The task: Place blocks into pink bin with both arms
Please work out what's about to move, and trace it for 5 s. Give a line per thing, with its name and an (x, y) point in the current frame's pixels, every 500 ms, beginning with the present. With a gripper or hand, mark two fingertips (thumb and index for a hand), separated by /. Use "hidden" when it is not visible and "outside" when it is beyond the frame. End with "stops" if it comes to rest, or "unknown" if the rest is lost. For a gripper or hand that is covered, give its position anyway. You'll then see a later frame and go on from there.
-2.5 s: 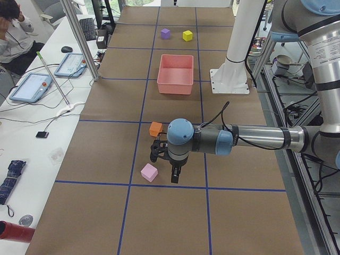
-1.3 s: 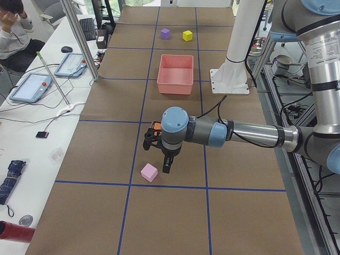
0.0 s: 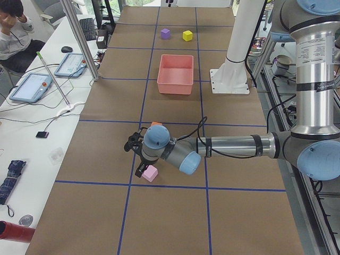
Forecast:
pink block: (149, 172) (149, 172) (149, 172) (149, 173) (149, 173) (148, 170) (148, 166) (149, 154) (154, 123) (158, 93) (165, 70)
human hand on the left: (13, 21)/(11, 16) (14, 22)/(13, 17) (14, 22)/(12, 18) (13, 21)/(11, 16) (12, 20)/(10, 15) (14, 24)/(15, 19) (17, 28)/(23, 25) (20, 34)/(28, 31) (23, 41)/(31, 40) (27, 48)/(33, 49) (29, 54)/(35, 56)
human hand on the right: (18, 18)/(16, 14) (19, 14)/(20, 8) (19, 14)/(20, 8) (19, 15)/(19, 10) (18, 15)/(18, 11) (21, 18)/(23, 15) (25, 21)/(30, 19) (26, 22)/(32, 21) (23, 19)/(26, 17) (20, 15)/(19, 13) (18, 13)/(13, 10)
robot's left gripper: (141, 175)/(152, 160) (151, 180)/(161, 166) (154, 178)/(163, 164) (152, 179)/(161, 166) (148, 181)/(156, 167) (145, 181)/(153, 167) (145, 177)/(151, 168) (145, 157)/(150, 150) (146, 119)/(150, 111) (152, 89)/(155, 82) (167, 68)/(168, 62)
robot's right gripper: (169, 8)/(167, 4) (170, 10)/(167, 6) (170, 10)/(167, 6) (170, 10)/(167, 6) (170, 10)/(167, 6) (169, 10)/(167, 6) (169, 10)/(167, 6) (169, 10)/(167, 6) (167, 11)/(166, 8) (164, 13)/(163, 10) (163, 15)/(161, 12)

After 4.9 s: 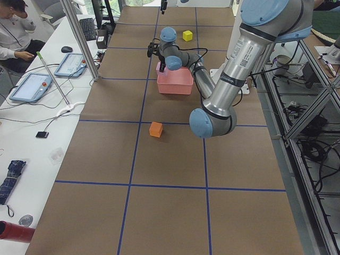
pink block: (162, 69) (173, 72) (181, 74) stops
purple block: hidden hidden (165, 34) (165, 34) (164, 34) (162, 33) (166, 40) (171, 46) (175, 53) (176, 63) (176, 69)
human hand on the right: (18, 13)/(13, 10) (18, 13)/(14, 10) (20, 14)/(16, 10) (21, 14)/(22, 9) (21, 14)/(22, 9) (21, 14)/(18, 11) (21, 14)/(20, 10) (21, 13)/(23, 8) stops
robot's left gripper: (163, 71)/(165, 65) (171, 67)/(174, 57) (171, 68)/(174, 58) (171, 69)/(174, 58) (171, 69)/(174, 59) (165, 78)/(171, 69) (157, 101)/(166, 92) (154, 118)/(162, 108) (150, 126)/(158, 116) (151, 128)/(157, 117) (148, 132)/(153, 120)
robot's right gripper: (163, 15)/(162, 12) (163, 17)/(160, 14) (167, 27)/(160, 23) (171, 33)/(164, 30) (170, 36)/(165, 33) (166, 36)/(163, 33) (165, 37)/(164, 35) (170, 42)/(170, 40) (178, 55)/(179, 51) (177, 54)/(177, 48) (168, 43)/(167, 37)

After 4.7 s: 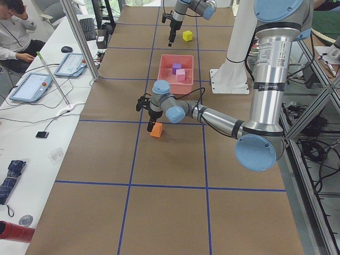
orange block: (156, 129) (156, 129) (156, 129) (157, 129) (161, 110) (165, 90) (171, 74) (179, 68) (179, 75) (180, 82) (180, 82)
human hand on the left: (29, 55)/(35, 58) (29, 55)/(35, 58) (29, 55)/(35, 58) (29, 55)/(35, 58) (28, 53)/(34, 56) (28, 52)/(33, 55) (27, 50)/(33, 54) outside outside outside (17, 18)/(19, 12)
human hand on the right: (20, 13)/(24, 6) (21, 13)/(25, 7) (21, 13)/(26, 8) (22, 14)/(27, 9) (22, 14)/(26, 10) (23, 14)/(25, 10) (22, 11)/(23, 7) (21, 5)/(21, 1) outside outside (22, 15)/(19, 12)
robot's left gripper: (150, 131)/(155, 120) (149, 130)/(153, 119) (152, 132)/(157, 121) (153, 134)/(158, 123) (154, 122)/(157, 115) (158, 95)/(160, 88) (171, 74)/(172, 67) (177, 70)/(178, 63) (176, 70)/(178, 60) stops
robot's right gripper: (171, 48)/(171, 42) (167, 40)/(166, 34) (167, 38)/(165, 32) (166, 38)/(165, 31) (164, 31)/(161, 25) (164, 24)/(161, 18) (171, 23)/(166, 19) (176, 24)/(171, 20) (181, 30)/(176, 26) (185, 33)/(181, 29) (188, 34)/(184, 30)

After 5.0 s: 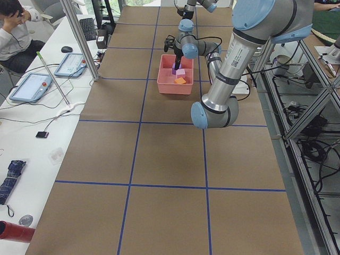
yellow block: hidden hidden hidden (186, 38) (182, 40) (174, 42) (171, 51) (169, 63) (168, 75) (167, 79) (167, 79)
human hand on the left: (17, 18)/(19, 12) (14, 14)/(15, 8) (11, 10)/(12, 4) (7, 7)/(8, 2) (4, 6)/(5, 2) (7, 9)/(8, 5) (13, 22)/(15, 19) (21, 38)/(23, 37) (28, 53)/(31, 56) (31, 59)/(34, 63) (31, 59)/(35, 62)
human hand on the right: (22, 15)/(19, 12) (19, 11)/(16, 8) (16, 8)/(13, 4) (14, 4)/(10, 1) (13, 4)/(10, 1) (13, 6)/(11, 1) outside outside outside outside outside
robot's left gripper: (176, 70)/(177, 60) (175, 70)/(177, 60) (173, 72)/(175, 62) (156, 88)/(163, 79) (141, 110)/(152, 101) (132, 135)/(143, 124) (131, 150)/(141, 138) (134, 157)/(144, 144) (137, 163)/(146, 149) (142, 170)/(150, 156) (149, 179)/(155, 162)
robot's right gripper: (188, 34)/(184, 30) (189, 37)/(185, 32) (188, 39)/(185, 36) (186, 42)/(183, 39) (182, 41)/(180, 39) (174, 45)/(173, 42) (171, 50)/(171, 47) (171, 63)/(171, 59) (167, 66)/(167, 59) (157, 56)/(157, 49) (151, 39)/(150, 33)

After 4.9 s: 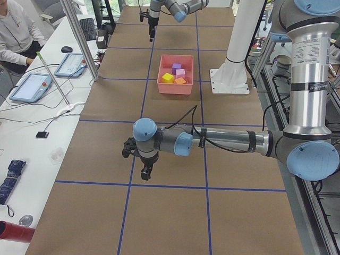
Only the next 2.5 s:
robot's left gripper: (148, 177)/(154, 160) (153, 187)/(159, 168) (155, 192)/(160, 172) (163, 192)/(168, 172) (169, 194)/(173, 173) (169, 194)/(173, 173)
robot's right gripper: (152, 44)/(151, 37) (150, 26)/(149, 20) (153, 15)/(153, 9) (165, 9)/(164, 4) (170, 9)/(168, 4) (171, 9)/(170, 4)

